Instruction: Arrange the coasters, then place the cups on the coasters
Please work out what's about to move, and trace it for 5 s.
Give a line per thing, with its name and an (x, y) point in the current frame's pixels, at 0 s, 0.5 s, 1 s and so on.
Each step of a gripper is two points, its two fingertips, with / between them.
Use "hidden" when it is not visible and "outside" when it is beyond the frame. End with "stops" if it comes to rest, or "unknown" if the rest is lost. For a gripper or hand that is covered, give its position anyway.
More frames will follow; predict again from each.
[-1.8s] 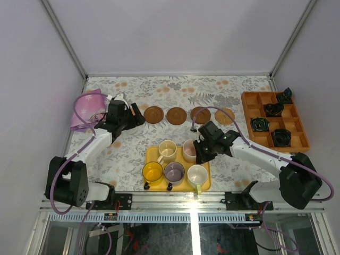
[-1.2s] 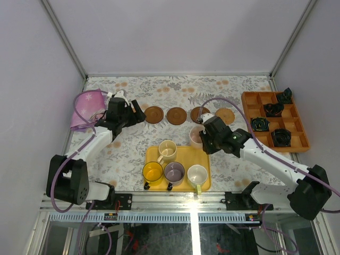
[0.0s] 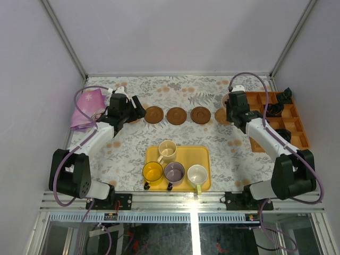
pink mug: (229, 103) (228, 106) (226, 107) (226, 108) (226, 108) (226, 109) stops
robot's right gripper: (231, 115)/(233, 115) (228, 117)/(230, 117) (227, 118)/(229, 118) (226, 118)/(228, 118) (227, 118)/(229, 118) (227, 121)/(229, 121) (227, 121)/(229, 121) (226, 121)/(228, 121) (223, 118)/(232, 119) (225, 112)/(240, 114) (214, 124)/(231, 124)

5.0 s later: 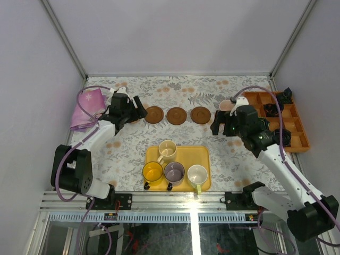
light green mug: (197, 176) (197, 176) (197, 176) (197, 172) (197, 163) (197, 154) (199, 151) stops
robot's right gripper: (212, 126)/(229, 126) (203, 156)/(219, 152) (199, 167)/(209, 162) (203, 168)/(204, 167) (203, 155)/(204, 154) (199, 148)/(204, 143) (194, 147)/(208, 135) (203, 121)/(223, 116) (200, 142)/(214, 140) (195, 160)/(208, 158) (197, 164)/(208, 162)

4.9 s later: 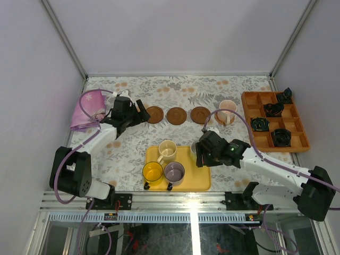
light green mug: (199, 151) (199, 151) (199, 150) (200, 148) (200, 143) (200, 130) (204, 107) (207, 104) (203, 106) stops
robot's left gripper: (137, 120)/(149, 116) (138, 121)/(149, 116) (138, 121)/(149, 116) (138, 120)/(150, 116) (138, 120)/(150, 116) (138, 120)/(150, 116) (138, 116)/(150, 112) (139, 114)/(151, 110) stops
robot's right gripper: (197, 164)/(208, 162) (201, 163)/(211, 162) (202, 164)/(209, 162) (203, 162)/(205, 161) (203, 156)/(206, 155) (202, 141)/(205, 140) (204, 119)/(206, 118) (207, 115)/(210, 115) (204, 118)/(207, 117) stops

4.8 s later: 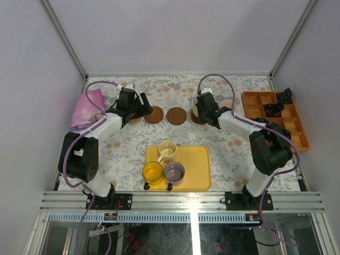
robot's left gripper: (140, 113)/(152, 109) (140, 113)/(152, 109) (140, 114)/(152, 109) (140, 114)/(152, 109) (140, 114)/(152, 110) (140, 114)/(151, 110) (138, 112)/(153, 108) (146, 127)/(161, 125) (148, 137)/(163, 136) stops
robot's right gripper: (202, 117)/(204, 117) (202, 118)/(205, 117) (203, 118)/(206, 118) (203, 119)/(206, 119) (199, 117)/(207, 116) (196, 115)/(212, 114) (196, 111)/(214, 109) (186, 145)/(201, 139) (182, 160)/(195, 152) (182, 170)/(191, 163) (184, 170)/(187, 168)

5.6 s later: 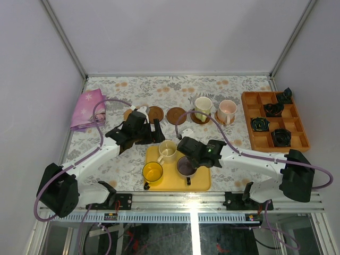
purple mug: (186, 168) (190, 163) (191, 163) hidden hidden hidden hidden hidden hidden hidden (178, 108)
robot's left gripper: (150, 140)/(165, 138) (150, 140)/(165, 138) (150, 139)/(165, 138) (150, 139)/(165, 138) (150, 140)/(165, 139) (151, 139)/(166, 138) (149, 136)/(164, 134) (142, 132)/(158, 128) (140, 130)/(156, 126) stops
robot's right gripper: (195, 160)/(195, 160) (196, 157)/(205, 152) (189, 161)/(207, 154) (185, 172)/(203, 164) (193, 173)/(199, 170) (197, 171)/(199, 171) (190, 152)/(193, 151) (185, 122)/(188, 121) (181, 117)/(183, 116) (180, 118)/(182, 117) (179, 119)/(181, 119)

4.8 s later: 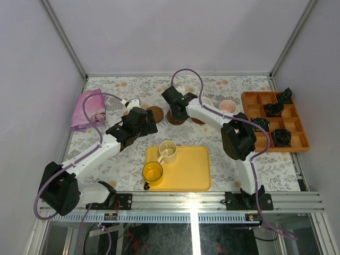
robot's left gripper: (139, 130)/(155, 126) (139, 131)/(155, 128) (139, 131)/(155, 128) (140, 130)/(156, 127) (140, 130)/(156, 127) (140, 130)/(157, 127) (145, 132)/(163, 132) (151, 143)/(167, 148) (155, 155)/(169, 161) (159, 156)/(167, 159) (162, 159)/(164, 160)
robot's right gripper: (179, 119)/(182, 118) (177, 119)/(180, 119) (178, 120)/(180, 120) (178, 121)/(180, 121) (174, 122)/(181, 121) (173, 123)/(180, 122) (174, 120)/(187, 119) (187, 112)/(204, 111) (190, 112)/(207, 111) (191, 114)/(208, 114) (191, 115)/(208, 115)

